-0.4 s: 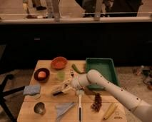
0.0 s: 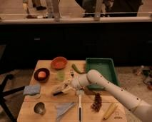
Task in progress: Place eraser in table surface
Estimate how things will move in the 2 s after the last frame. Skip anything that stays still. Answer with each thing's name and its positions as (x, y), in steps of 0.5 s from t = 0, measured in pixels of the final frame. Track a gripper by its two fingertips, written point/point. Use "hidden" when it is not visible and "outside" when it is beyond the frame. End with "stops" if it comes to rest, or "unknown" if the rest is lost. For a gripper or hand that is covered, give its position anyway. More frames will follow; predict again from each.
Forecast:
eraser with black felt: (58, 92) (58, 92) (58, 92) (62, 93) (66, 95)
robot's right gripper: (62, 87)/(63, 86) (62, 88)/(62, 85) (62, 92)/(63, 81) (63, 94)/(63, 79) (63, 94)/(63, 79)

